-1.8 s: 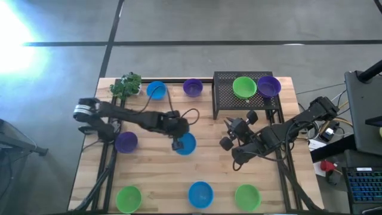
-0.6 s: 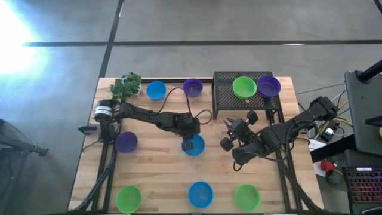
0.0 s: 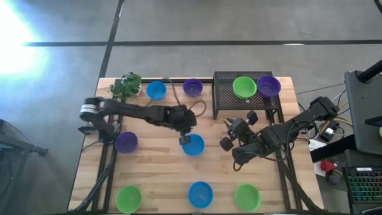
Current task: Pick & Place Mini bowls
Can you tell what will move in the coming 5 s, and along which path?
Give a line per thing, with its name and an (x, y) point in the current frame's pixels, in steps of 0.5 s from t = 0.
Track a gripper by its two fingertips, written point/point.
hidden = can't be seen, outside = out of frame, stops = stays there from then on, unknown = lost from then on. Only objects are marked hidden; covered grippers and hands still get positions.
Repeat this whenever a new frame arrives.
blue mini bowl: (193, 145) (193, 145) (193, 145) (193, 145) (194, 145) (194, 145) (195, 146) (196, 141) (199, 130) (203, 118) (209, 108)
robot's left gripper: (192, 126)/(192, 127) (173, 120)/(173, 122) (162, 125)/(163, 127) stops
robot's right gripper: (225, 121)/(227, 119) (216, 135)/(217, 132) (209, 138)/(210, 135) (204, 138)/(208, 133) (200, 139)/(203, 135) (200, 138)/(203, 136) (200, 141)/(203, 138) (202, 142)/(202, 142) (200, 134)/(200, 134) (209, 109)/(209, 109) (221, 89)/(221, 89)

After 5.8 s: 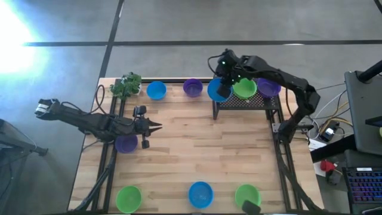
robot's left gripper: (162, 125)/(162, 127) (162, 125)/(162, 127) (162, 125)/(162, 127) (162, 125)/(162, 127) (162, 125)/(162, 127) (161, 125)/(161, 127) (151, 133)/(152, 134) (138, 143)/(139, 144) stops
robot's right gripper: (221, 83)/(221, 83) (224, 81)/(224, 81) (224, 80)/(226, 77) (225, 79)/(227, 75) (225, 79)/(226, 76) (218, 93)/(219, 91) (213, 118)/(213, 115) (212, 122)/(212, 120) stops

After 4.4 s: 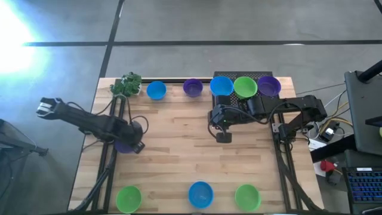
purple mini bowl: (126, 143) (127, 143) (128, 143) (130, 140) (139, 136) (152, 132) (166, 133) (180, 135) (191, 136) stops
robot's left gripper: (137, 143)/(138, 144) (139, 143)/(140, 144) (141, 143)/(142, 145) (141, 144)/(142, 145) (144, 143)/(144, 143) (158, 140)/(158, 140) (182, 143)/(182, 143) (190, 147)/(190, 147) (190, 147)/(190, 147) (192, 144)/(192, 147) (186, 130)/(186, 133)

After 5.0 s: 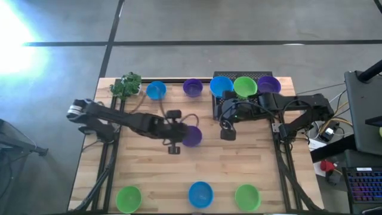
robot's left gripper: (186, 130)/(186, 133) (170, 122)/(170, 125) (167, 124)/(167, 127) stops
robot's right gripper: (214, 119)/(215, 116) (206, 122)/(206, 119) (203, 128)/(204, 123) (202, 132)/(204, 127) (200, 135)/(202, 131) (199, 131)/(201, 128) (199, 131)/(201, 127) (198, 135)/(200, 132) (198, 133)/(198, 133) (199, 129)/(199, 129) (201, 127)/(201, 127)

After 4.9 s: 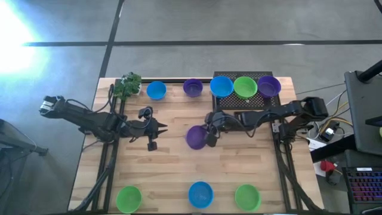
purple mini bowl: (197, 137) (199, 134) (201, 132) (214, 117) (233, 95) (251, 83) (256, 83) (262, 83) (265, 83) stops
robot's right gripper: (201, 127)/(201, 127) (201, 126)/(201, 126) (204, 123)/(204, 123) (223, 107)/(223, 107) (244, 87)/(244, 87) (265, 78)/(265, 78) (277, 73)/(277, 73) (279, 76)/(279, 76) (276, 78)/(276, 78) stops

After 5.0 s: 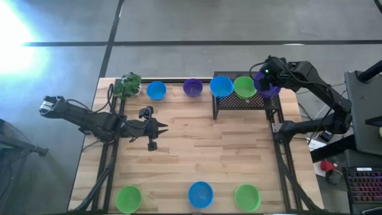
green mini bowl: (128, 199) (128, 199) (128, 199) (128, 199) (128, 199) (128, 199) (128, 199) (128, 199) (129, 200) (132, 200) (145, 196)
robot's left gripper: (168, 126)/(168, 129) (168, 126)/(168, 129) (168, 126)/(168, 129) (163, 128)/(164, 131) (154, 145)/(153, 149) (141, 167)/(140, 170) (139, 179)/(137, 182) (137, 186)/(135, 189) (139, 187)/(138, 190) (138, 190)/(138, 190) (152, 186)/(152, 186)
robot's right gripper: (276, 78)/(278, 78) (275, 78)/(279, 78) (275, 79)/(278, 78) (274, 78)/(274, 78) (263, 85)/(263, 85) (252, 96)/(252, 96) (249, 99)/(249, 99) stops

